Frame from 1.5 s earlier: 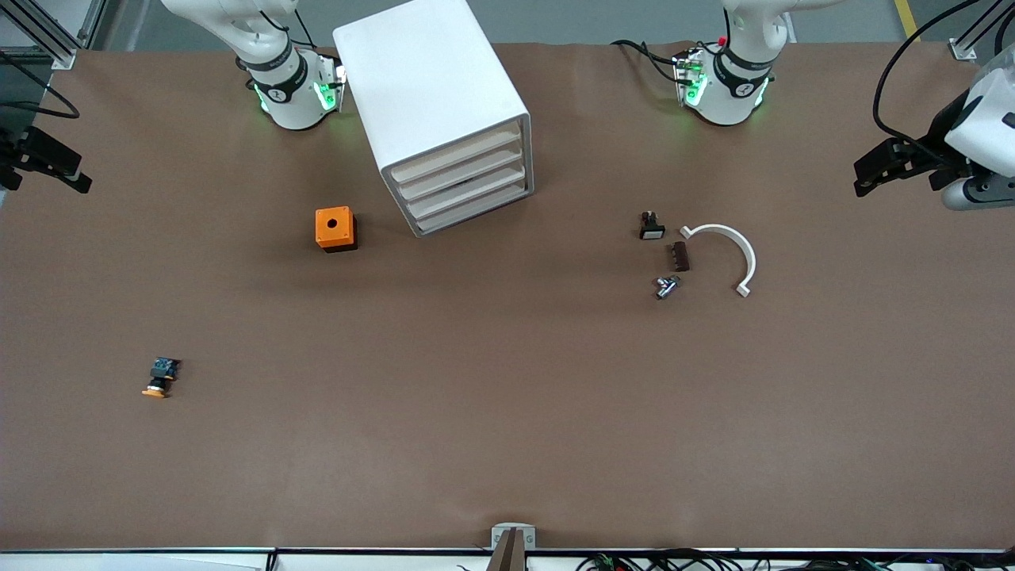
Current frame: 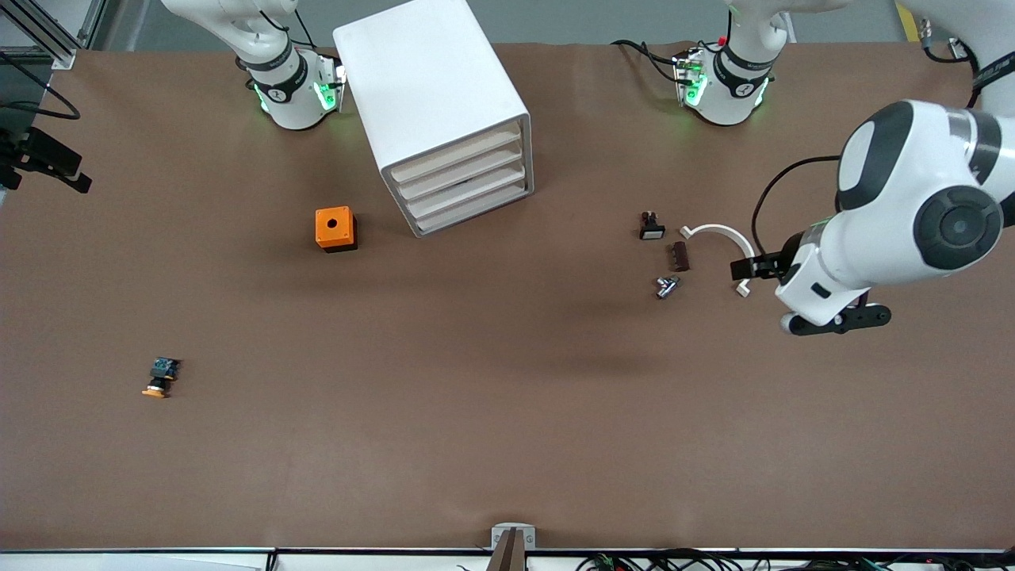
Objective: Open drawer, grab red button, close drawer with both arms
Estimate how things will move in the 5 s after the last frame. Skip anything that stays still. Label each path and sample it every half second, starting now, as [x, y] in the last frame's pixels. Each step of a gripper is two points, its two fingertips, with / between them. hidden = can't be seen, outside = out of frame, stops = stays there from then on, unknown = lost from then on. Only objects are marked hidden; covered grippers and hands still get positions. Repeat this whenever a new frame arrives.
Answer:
white drawer: [441, 111] [441, 111] [441, 111] [441, 111] [441, 111] [441, 111] [441, 111] [445, 120] [460, 157] [474, 195] [477, 202]
robot's left gripper: [740, 271]/[795, 263] [680, 286]/[724, 262] [603, 280]/[635, 245] [543, 256]/[559, 215] [523, 230]/[522, 190] [505, 205]/[496, 176] [488, 184]/[481, 162] [479, 171]/[475, 158] [480, 176]/[478, 171] [513, 234]/[512, 229] [528, 258]/[523, 236]
robot's right gripper: [23, 189]/[88, 192] [23, 189]/[88, 191] [22, 188]/[87, 190] [21, 187]/[87, 190] [22, 187]/[87, 190] [28, 183]/[91, 186] [27, 184]/[91, 187] [43, 202]/[105, 204] [51, 239]/[112, 239] [94, 249]/[149, 257] [238, 231]/[286, 255]

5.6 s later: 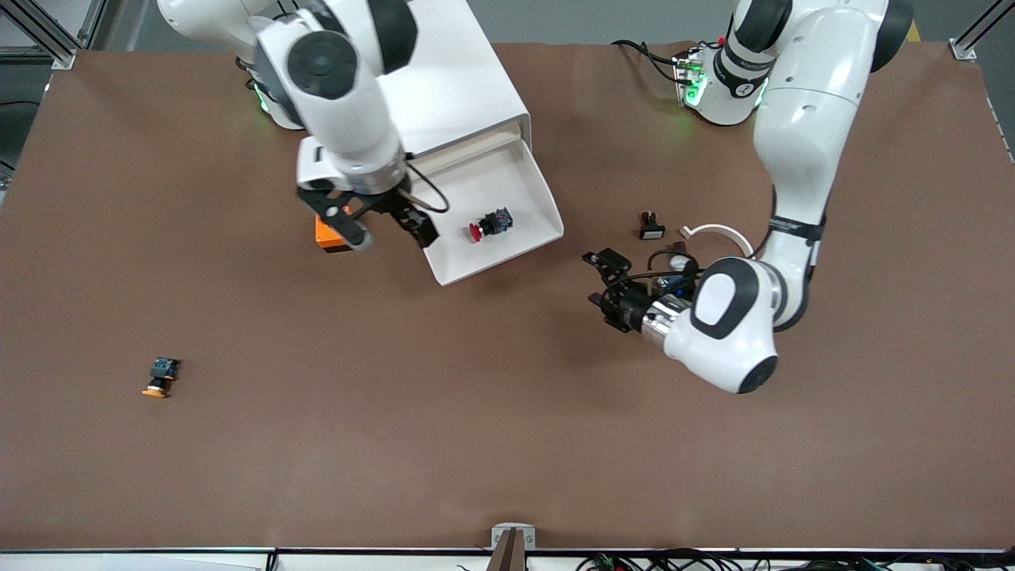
red push button: [490, 224] [490, 224] [490, 224] [490, 224] [490, 224] [490, 224] [490, 224] [475, 230] [383, 271] [266, 326] [219, 352]
white drawer: [477, 208] [477, 208] [477, 208] [477, 208] [477, 208] [477, 208] [477, 208] [477, 208] [477, 208] [476, 206] [469, 188]
robot's left gripper: [593, 294]/[587, 257] [658, 305]/[654, 262] [678, 300]/[687, 250] [691, 292]/[717, 245] [690, 286]/[730, 251] [687, 275]/[729, 246] [657, 272]/[698, 248] [620, 275]/[661, 254] [564, 283]/[603, 261] [506, 285]/[547, 270] [478, 257]/[520, 246]
robot's right gripper: [388, 211]/[426, 243] [444, 208]/[475, 242] [467, 202]/[493, 238] [479, 198]/[503, 233] [485, 202]/[507, 236] [489, 207]/[506, 233] [493, 213]/[502, 229] [486, 212]/[497, 228] [375, 260]/[392, 274] [261, 309]/[282, 316] [205, 342]/[224, 344]

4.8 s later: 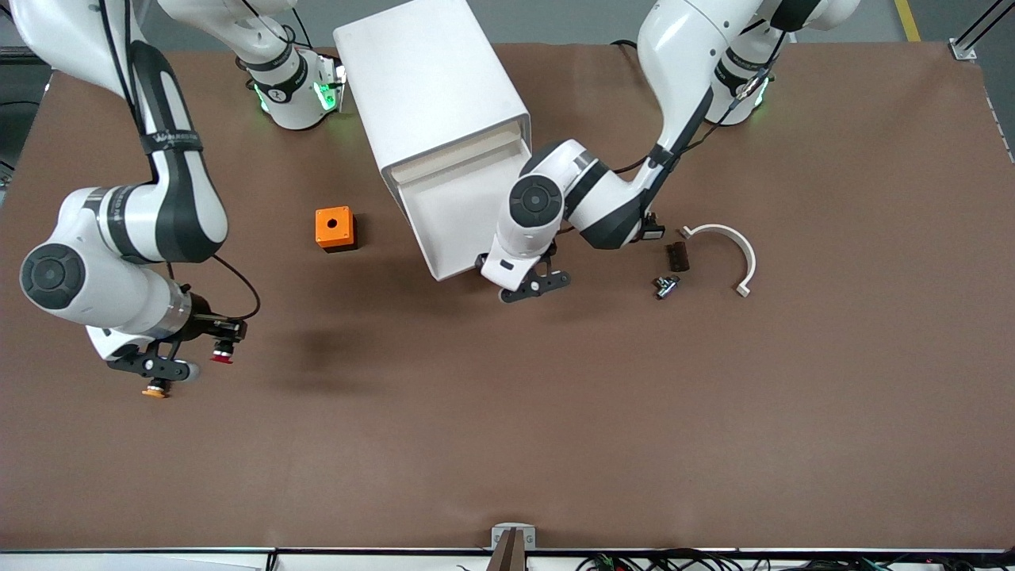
red push button: [224, 347] [213, 358] [203, 369] [195, 378] stops
white drawer: [474, 203] [462, 170] [450, 137] [441, 111] stops
robot's left gripper: [490, 269]/[531, 257] [457, 230]/[498, 219] [437, 199]/[476, 186] [456, 224]/[496, 208] [598, 314]/[642, 291] [722, 295]/[775, 272] [836, 248]/[901, 234] [850, 201]/[919, 191] [852, 193]/[919, 184] [867, 188]/[936, 181] [882, 188]/[952, 183]
robot's right gripper: [222, 331]/[242, 334] [199, 353]/[218, 355] [197, 366]/[214, 368] [193, 365]/[211, 367] [193, 368]/[211, 370] [193, 373]/[211, 375] [184, 372]/[218, 376] [172, 371]/[214, 376] [144, 350]/[189, 354] [101, 321]/[149, 323] [84, 303]/[136, 304]

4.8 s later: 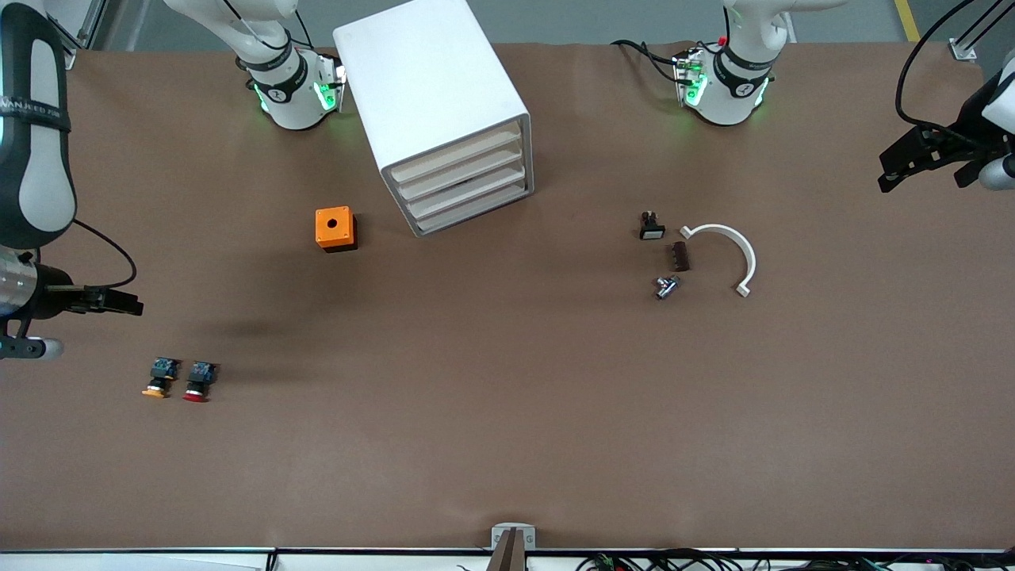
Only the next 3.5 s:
robot's left gripper: [883, 188]/[953, 183] [880, 186]/[950, 181] [875, 179]/[944, 174] [868, 181]/[938, 177] [833, 189]/[901, 190] [815, 211]/[883, 214] [852, 180]/[921, 179] [857, 171]/[925, 169]
robot's right gripper: [89, 310]/[140, 312] [67, 278]/[122, 279] [64, 273]/[122, 272] [57, 274]/[115, 273] [21, 253]/[83, 254] outside/[48, 231] outside/[53, 202] outside/[62, 194]

